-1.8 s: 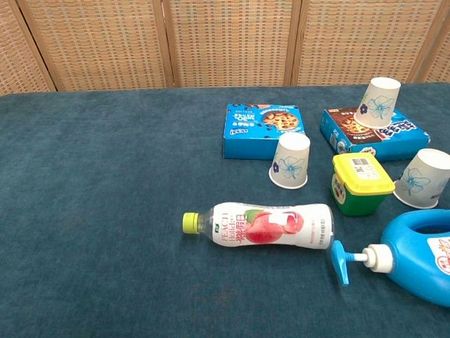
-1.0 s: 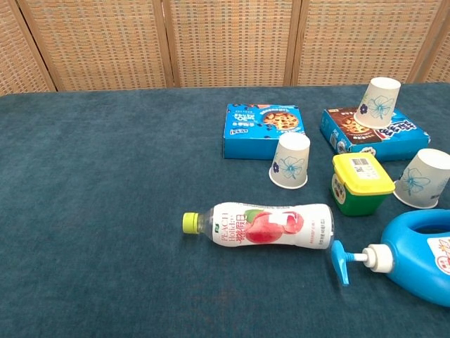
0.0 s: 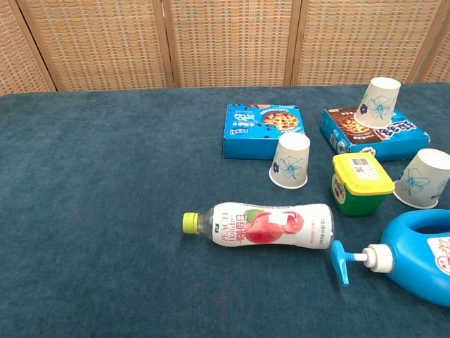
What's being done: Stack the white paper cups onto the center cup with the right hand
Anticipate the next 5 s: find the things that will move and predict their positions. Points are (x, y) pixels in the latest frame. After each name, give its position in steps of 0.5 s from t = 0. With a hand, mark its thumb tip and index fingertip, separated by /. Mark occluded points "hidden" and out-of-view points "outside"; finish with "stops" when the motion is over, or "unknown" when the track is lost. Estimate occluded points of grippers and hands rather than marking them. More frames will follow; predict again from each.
white paper cup with blue flowers: (423, 179) (423, 179) (423, 179) (423, 179) (423, 179) (423, 179) (423, 178) (420, 178) (418, 171) (409, 137) (370, 108)
five-fingered robot hand: outside outside (449, 156)/(448, 116) (449, 170)/(443, 130) (449, 174)/(449, 131) (449, 179)/(448, 138) (446, 178)/(433, 141) (437, 181)/(425, 146) (433, 176)/(423, 142) (425, 142)/(415, 106) (386, 114)/(376, 74)

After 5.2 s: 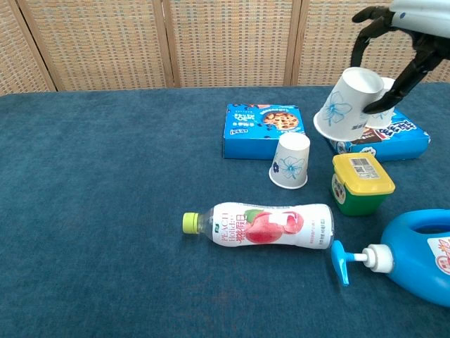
white paper cup with blue flowers: (349, 105) (327, 118) (311, 122) (299, 137) (293, 157) stops
five-fingered robot hand: (365, 111)/(354, 70) (341, 123)/(332, 86) (323, 127)/(315, 91) (313, 138)/(303, 100) (319, 130)/(300, 81) (339, 98)/(321, 49) (366, 88)/(350, 45) (380, 92)/(366, 56) (391, 99)/(378, 67) (390, 105)/(380, 80) (386, 106)/(378, 79)

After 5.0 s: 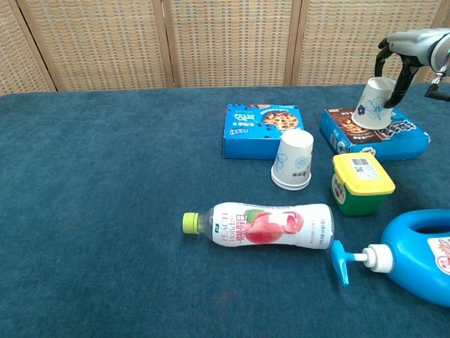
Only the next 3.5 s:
white paper cup with blue flowers: (375, 104) (362, 92) (345, 83) (309, 104) (302, 115) (296, 120) (296, 142) (294, 156)
five-fingered robot hand: (386, 106)/(378, 79) (374, 95)/(365, 65) (360, 87)/(348, 50) (325, 108)/(310, 69) (317, 120)/(305, 83) (309, 125)/(297, 89) (312, 137)/(294, 101) (342, 131)/(315, 77)

